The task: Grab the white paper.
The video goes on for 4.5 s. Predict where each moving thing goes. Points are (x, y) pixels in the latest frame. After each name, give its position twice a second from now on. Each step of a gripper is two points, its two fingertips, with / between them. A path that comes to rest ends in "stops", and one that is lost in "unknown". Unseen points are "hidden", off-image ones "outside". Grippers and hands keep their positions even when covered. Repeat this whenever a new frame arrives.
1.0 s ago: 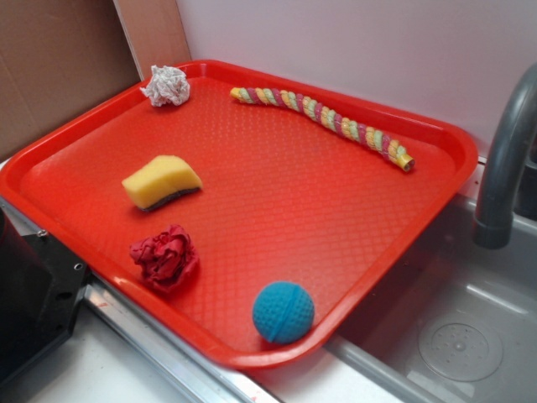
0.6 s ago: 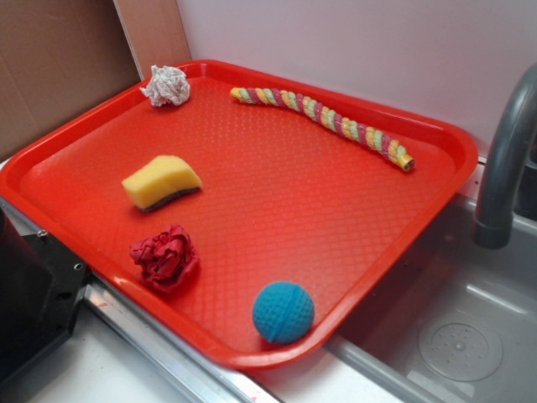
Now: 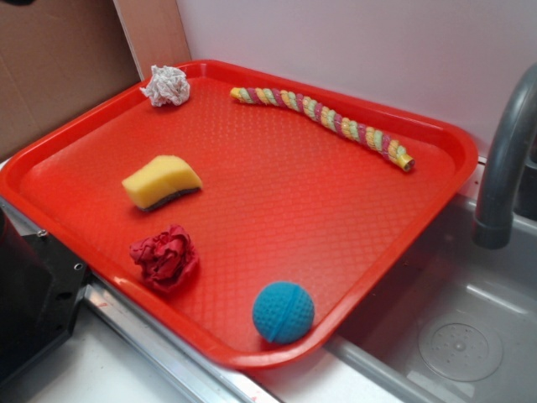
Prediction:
crumpled white paper: (167, 86) (167, 86) (167, 86) (167, 86) (167, 86) (167, 86) (171, 86) (179, 88) (170, 81) (140, 60)
robot's right gripper: outside outside (58, 20)/(116, 23) (122, 58)/(175, 58) (123, 58)/(176, 58) (130, 60)/(180, 59) (139, 67)/(188, 69) (170, 88)/(216, 92) (185, 95)/(209, 97) (152, 57)/(170, 57)

